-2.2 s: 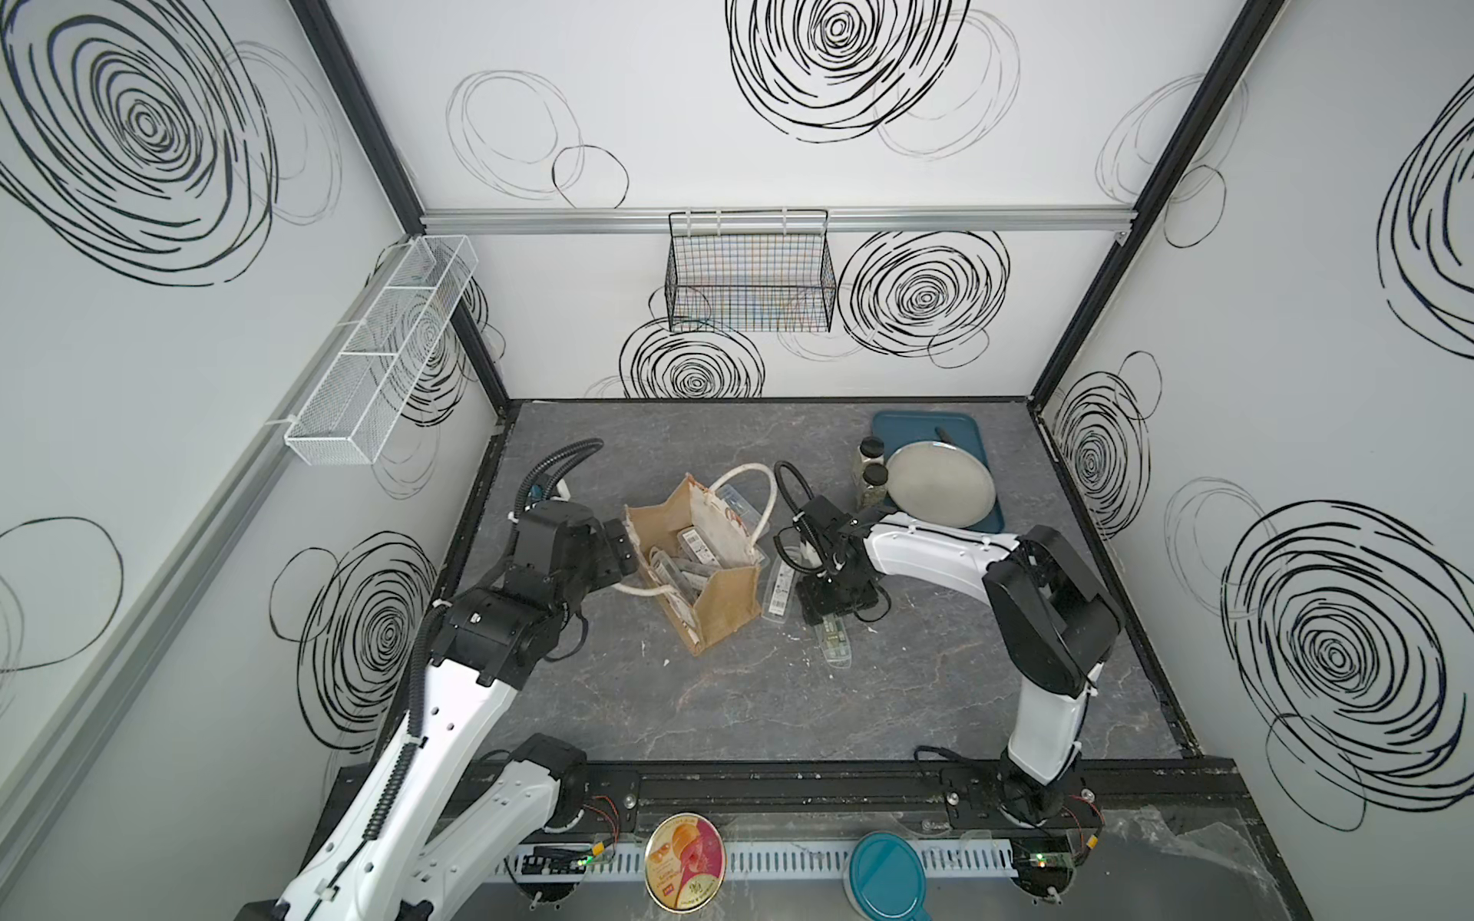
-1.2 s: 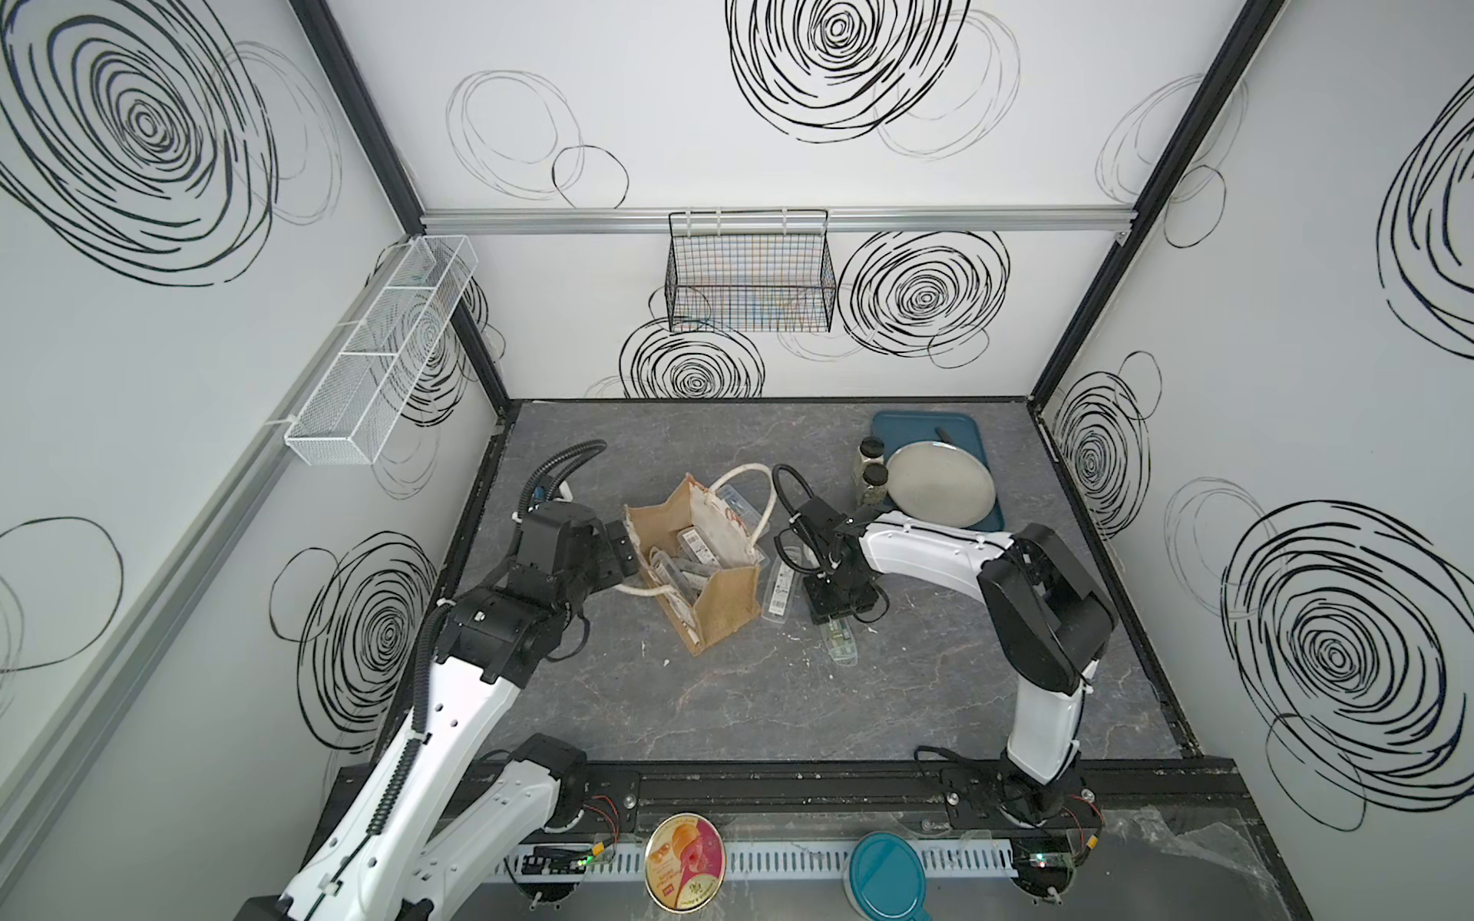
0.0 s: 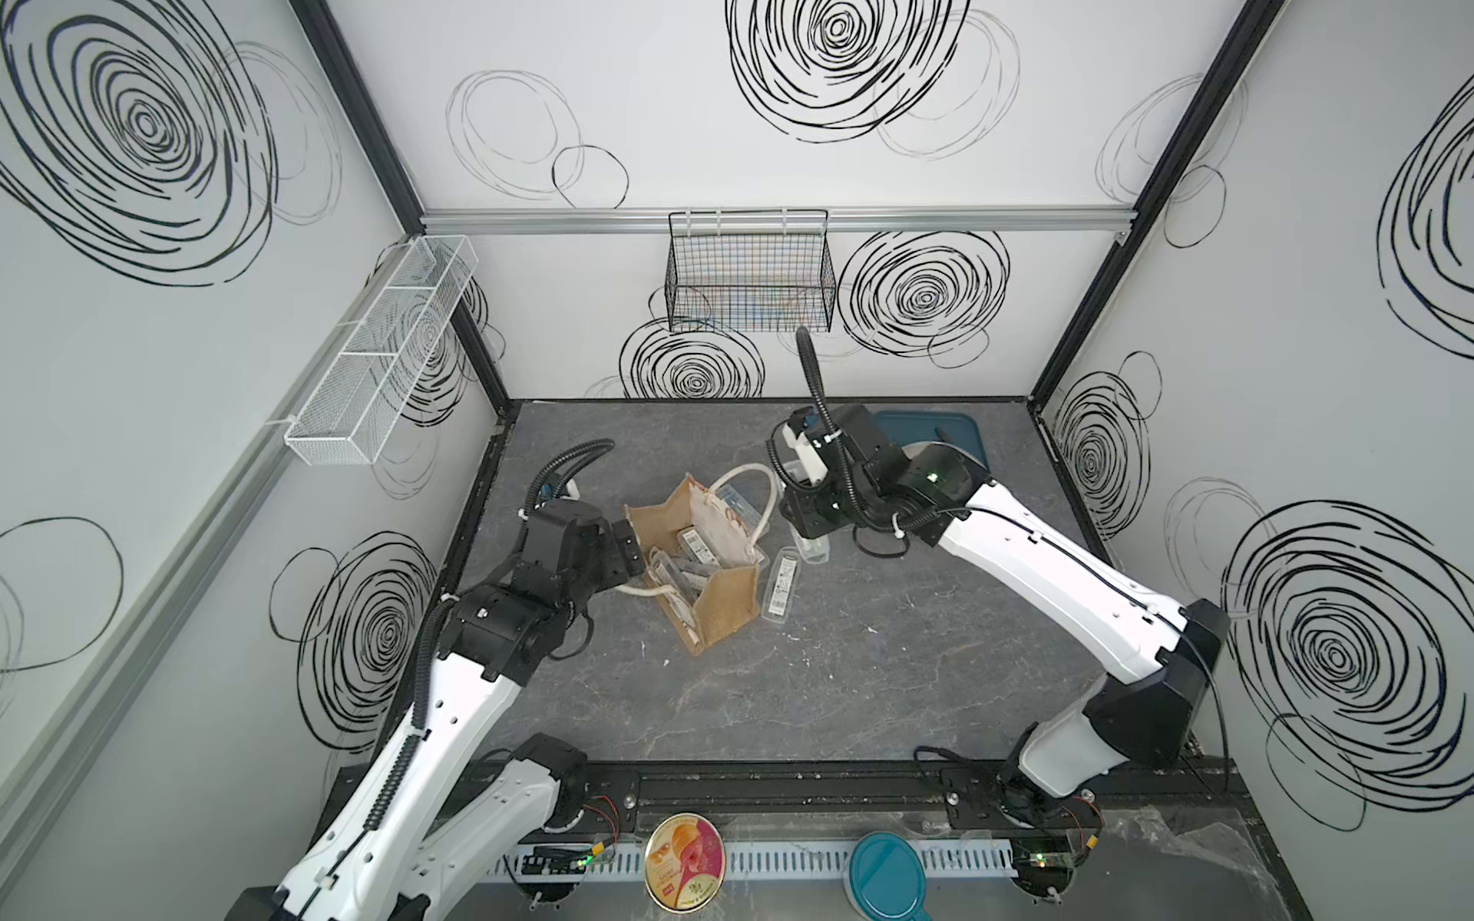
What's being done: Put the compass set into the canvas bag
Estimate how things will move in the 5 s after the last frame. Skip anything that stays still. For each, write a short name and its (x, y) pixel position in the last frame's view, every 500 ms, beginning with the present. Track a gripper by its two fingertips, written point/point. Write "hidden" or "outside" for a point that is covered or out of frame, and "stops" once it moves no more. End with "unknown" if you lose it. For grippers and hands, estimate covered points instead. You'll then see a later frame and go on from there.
clear compass set case: (804, 527) (712, 514) (694, 553) (688, 565) stops
clear compass set case: (781, 585) (781, 585) (781, 585) (781, 585) (781, 585) (781, 585) (781, 585) (784, 585) (794, 584) (814, 581) (834, 578)
right gripper: (788, 527)/(818, 518) (702, 527)/(728, 516) (685, 554)/(711, 541) (716, 540)/(742, 535) (806, 486)/(829, 504) (809, 562)/(827, 576) (772, 575)/(801, 578) (769, 575)/(798, 575) (778, 578)/(806, 573) (798, 577)/(826, 571) (818, 576)/(846, 569)

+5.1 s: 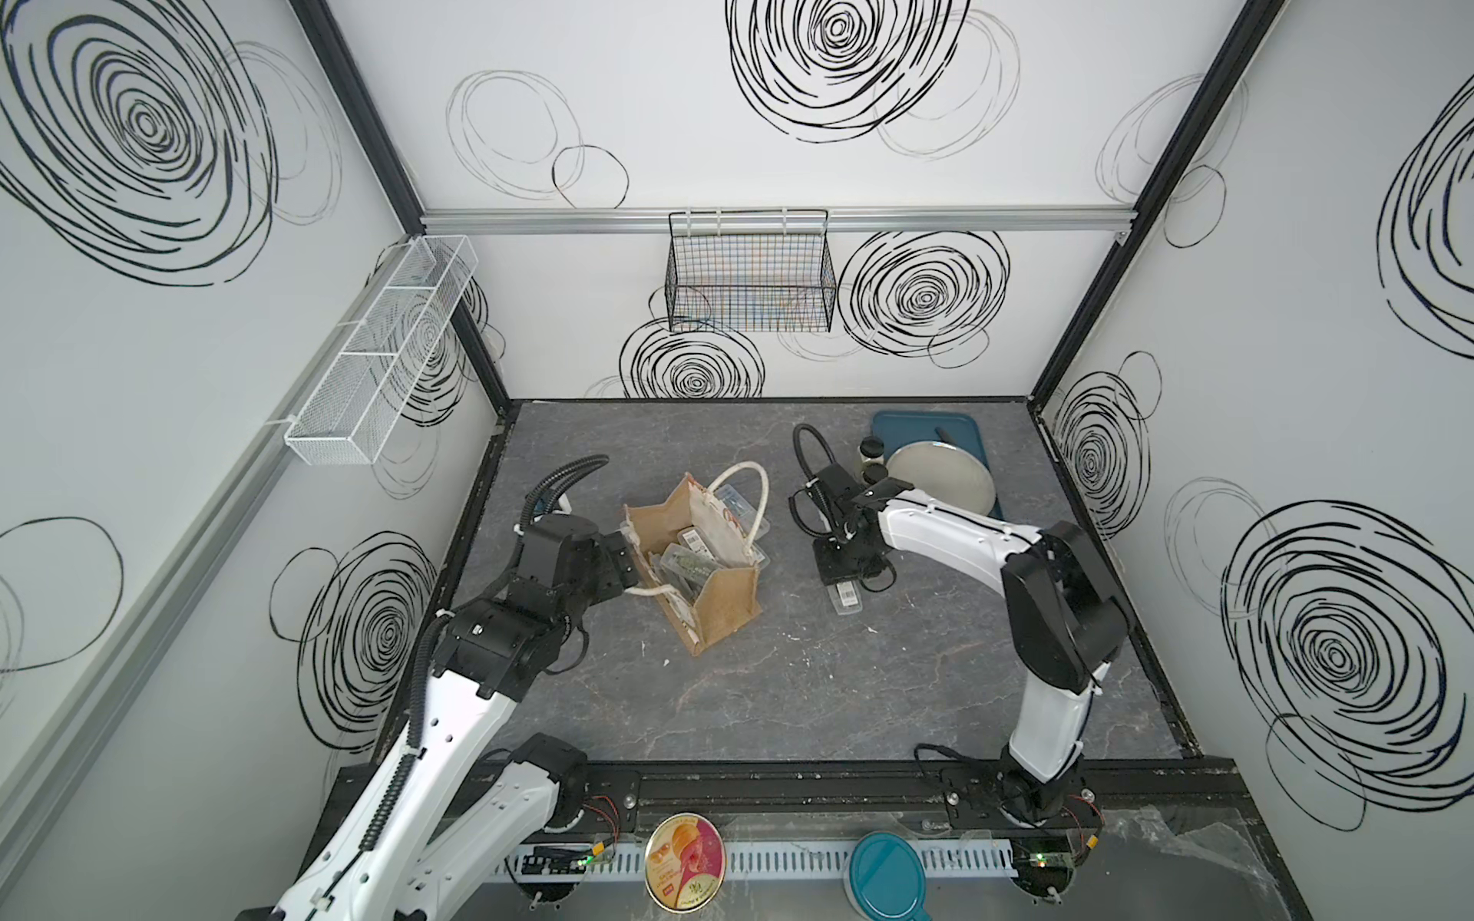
tan canvas bag: (698, 562) (698, 562) (698, 562) (698, 562) (698, 562) (702, 562) (719, 561) (753, 560) stops
clear compass set case: (686, 566) (686, 566) (686, 566) (686, 566) (686, 566) (690, 565) (704, 564) (737, 564) stops
clear compass set case: (838, 578) (797, 502) (729, 533) (705, 548) (707, 550) (711, 549) (728, 548) (762, 548) stops
left gripper: (633, 580)/(629, 560) (633, 580)/(629, 560) (635, 580)/(630, 560) (636, 580)/(631, 560) (638, 582)/(634, 564) (651, 584)/(648, 571) (675, 578)/(672, 568) (709, 560)/(707, 546) (652, 529)/(648, 499) (644, 535)/(638, 507) (670, 525)/(654, 504)
right gripper: (822, 576)/(850, 569) (783, 507)/(813, 495) (716, 539)/(742, 528) (694, 543)/(722, 530) (731, 506)/(750, 507) (765, 495)/(774, 505) (790, 506)/(797, 516) (825, 511)/(831, 523) (849, 490)/(859, 522) (892, 506)/(903, 537) (912, 511)/(924, 541)

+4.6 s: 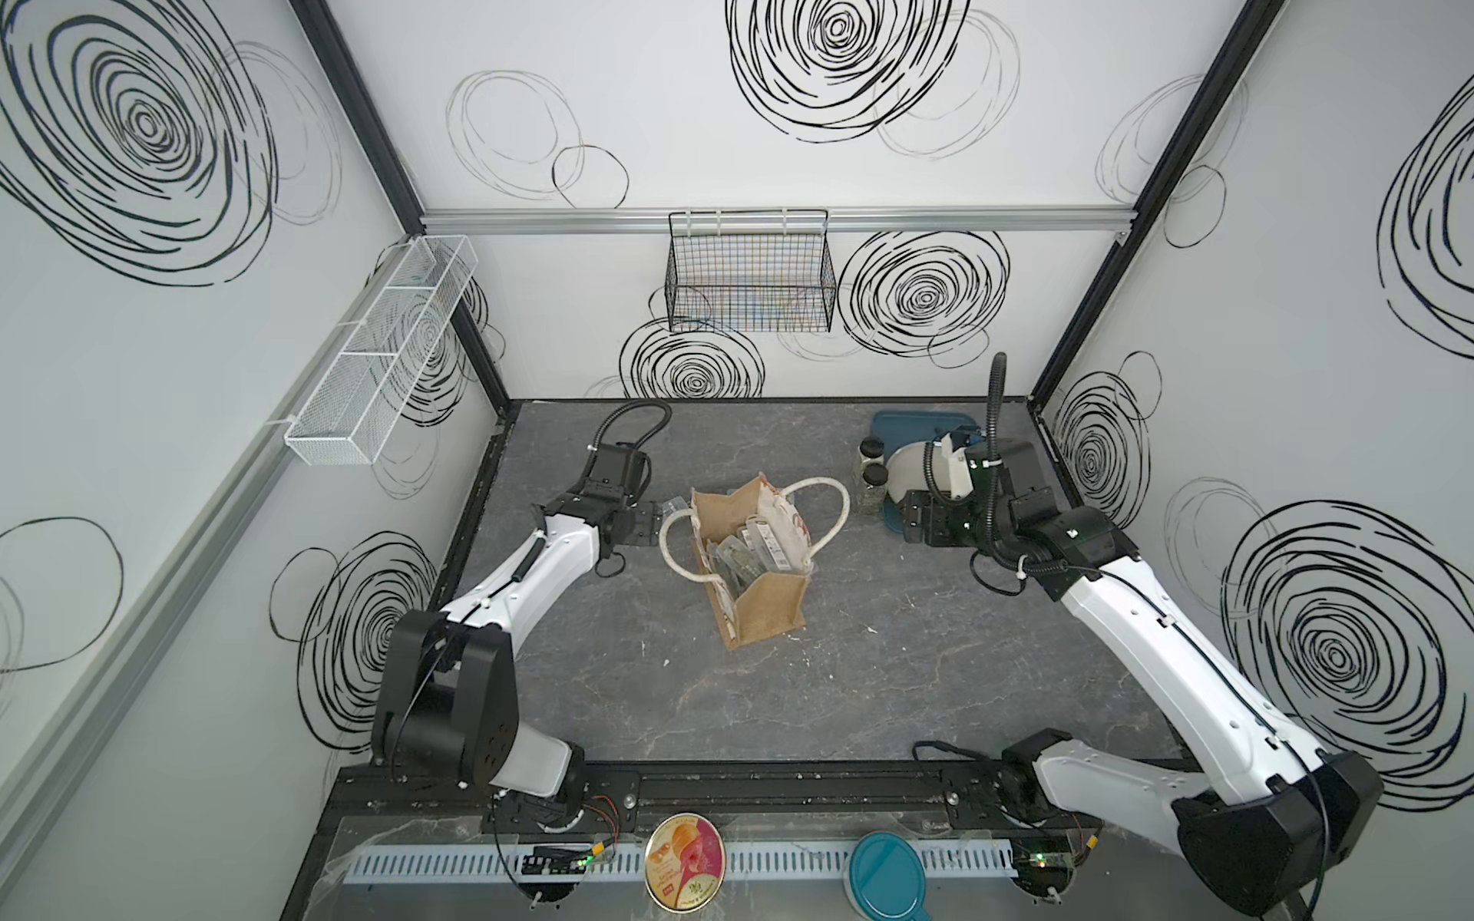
clear compass set case: (654, 520) (654, 520) (652, 521) (650, 522) (648, 523) (643, 519) (633, 499) (686, 490) (755, 527) (746, 555) (743, 558)
left gripper: (647, 539)/(640, 511) (671, 523)/(654, 503) (674, 516)/(651, 501) (667, 516)/(644, 507) (662, 516)/(639, 511) (657, 512)/(634, 509) (650, 497)/(627, 494) (703, 497)/(679, 493) (771, 530)/(748, 530) (762, 560)/(737, 560) (759, 545)/(747, 524)
right gripper: (900, 511)/(912, 541) (913, 511)/(924, 541) (914, 511)/(925, 541) (910, 509)/(922, 539) (913, 511)/(925, 541) (918, 513)/(929, 543) (921, 515)/(932, 545) (924, 520)/(935, 553) (921, 536)/(933, 569) (896, 543)/(907, 573) (880, 545)/(892, 573)

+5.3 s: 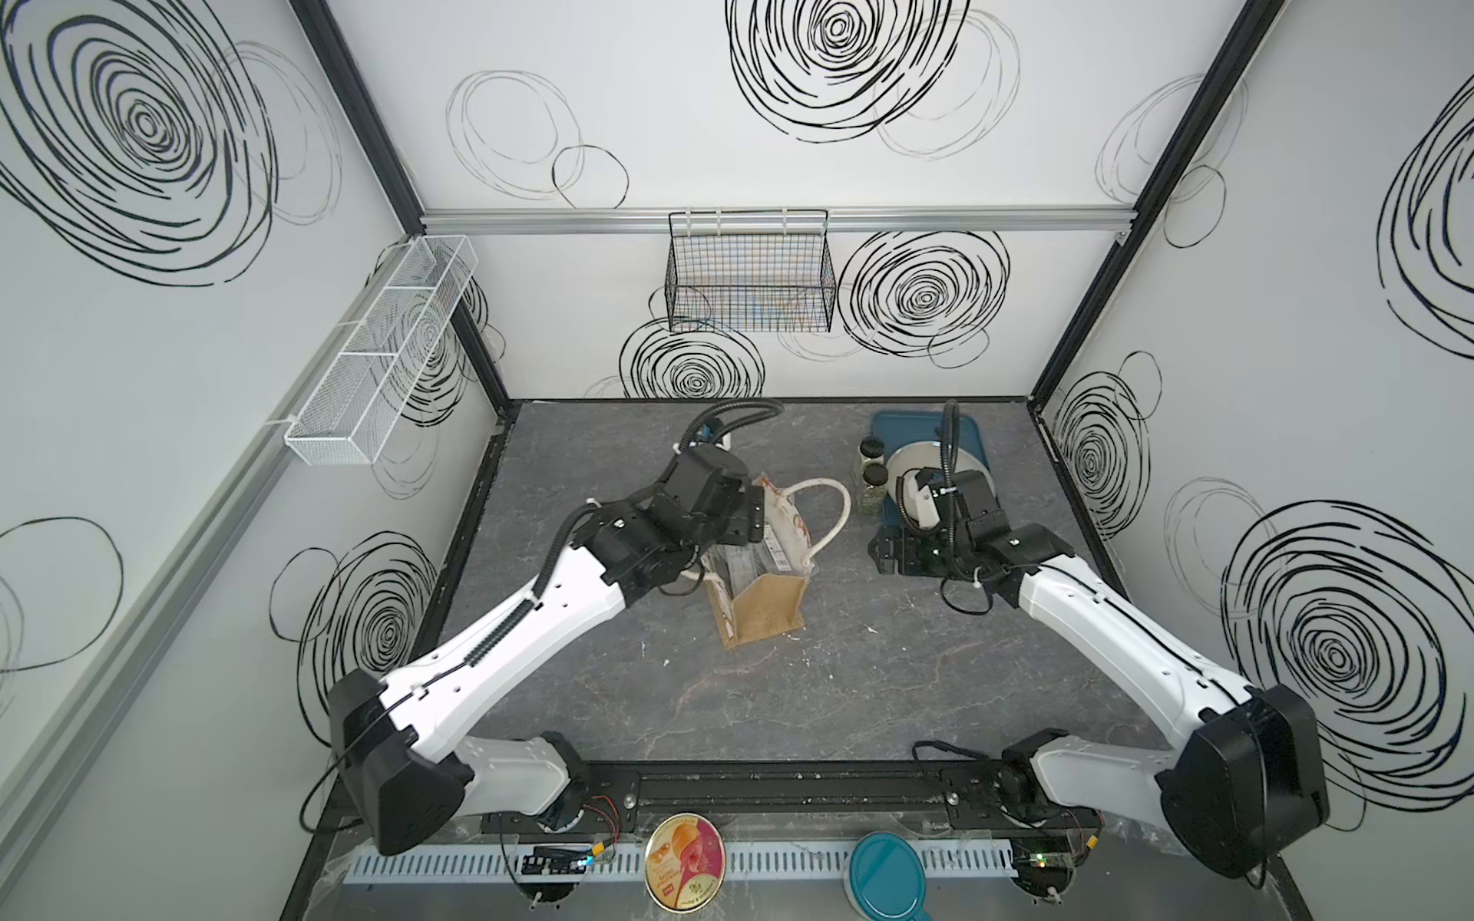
tan canvas bag: (753, 560) (753, 560) (731, 563) (696, 567) stops
clear compass set case: (769, 550) (769, 550) (750, 552) (718, 556) stops
clear compass set case: (742, 560) (742, 560) (722, 562) (690, 565) stops
clear compass set case: hidden hidden hidden (790, 548) (790, 548) (790, 548) (795, 545) (804, 541) (816, 518) (769, 489) (698, 526)
left gripper: (758, 536)/(753, 502) (686, 555)/(683, 532) (650, 571)/(648, 556) (607, 568)/(604, 552) stops
right gripper: (871, 546)/(882, 573) (848, 539)/(858, 563) (811, 524)/(821, 545) (785, 518)/(799, 537) (783, 530)/(803, 541) (777, 543)/(802, 541) (780, 545)/(805, 538) (788, 542)/(814, 533) (800, 517)/(826, 510) (753, 495)/(780, 485) (685, 539)/(710, 527)

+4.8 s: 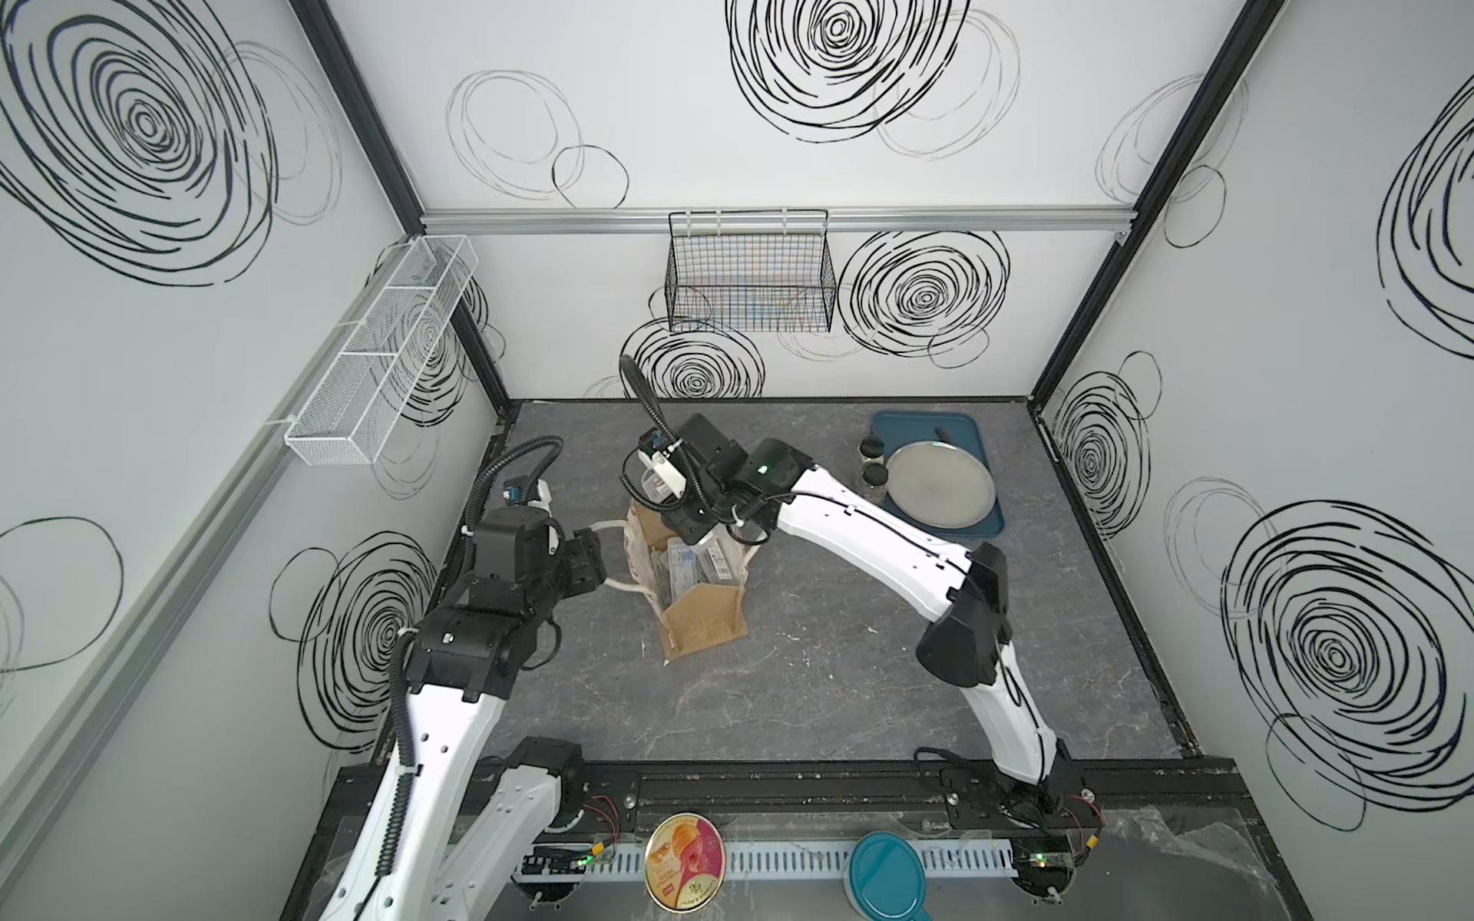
clear compass set case: (698, 513) (698, 553) stops
bluish compass set case: hidden hidden hidden (760, 500) (760, 500) (760, 500) (760, 500) (760, 499) (760, 495) (773, 473) (711, 474)
right gripper: (684, 527)/(709, 516) (686, 562)/(712, 550) (682, 553)/(714, 539) (779, 448)/(797, 469) (779, 468)/(796, 489) (757, 477)/(778, 496) (751, 487)/(772, 508) (751, 495)/(770, 509) (753, 504)/(774, 492) (768, 485)/(789, 471) (712, 492)/(733, 477)

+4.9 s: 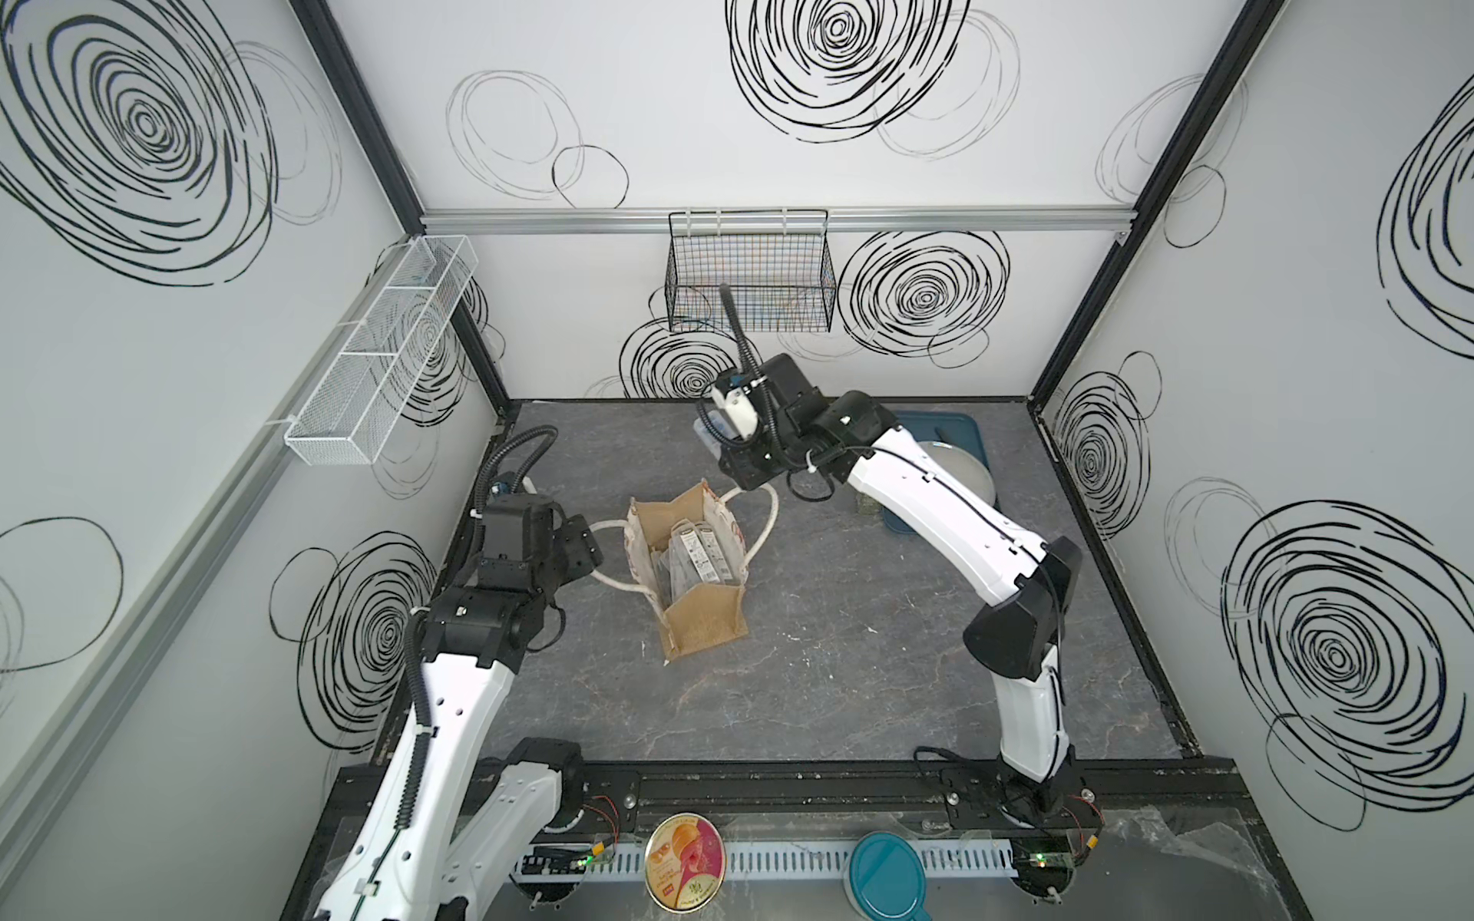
tan canvas bag: (689, 569) (689, 569) (689, 569) (689, 569) (699, 567) (786, 546) stops
clear compass set case: (709, 557) (709, 557) (709, 557) (709, 557) (720, 554) (805, 539) (820, 536) stops
clear compass set case: (682, 566) (682, 566) (682, 566) (682, 566) (690, 563) (775, 543) stops
clear compass set case: (698, 557) (698, 557) (698, 557) (698, 557) (706, 554) (791, 536) (808, 534) stops
bluish compass set case: (726, 451) (673, 537) (662, 566) (661, 569) (670, 565) (758, 543) stops
left gripper: (599, 566)/(594, 548) (609, 570)/(604, 552) (616, 575)/(612, 557) (625, 578)/(621, 561) (651, 570)/(649, 556) (740, 522)/(738, 507) (755, 511)/(753, 479) (667, 534)/(660, 493) (630, 569)/(621, 526) (622, 576)/(610, 535) (624, 564)/(610, 520)
right gripper: (728, 472)/(748, 456) (669, 547)/(692, 535) (659, 553)/(688, 540) (748, 497)/(762, 509) (764, 506)/(773, 518) (845, 498)/(852, 511) (841, 479)/(848, 507) (944, 543)/(956, 524) (968, 570)/(985, 534) (960, 576)/(978, 540) (949, 555)/(960, 516)

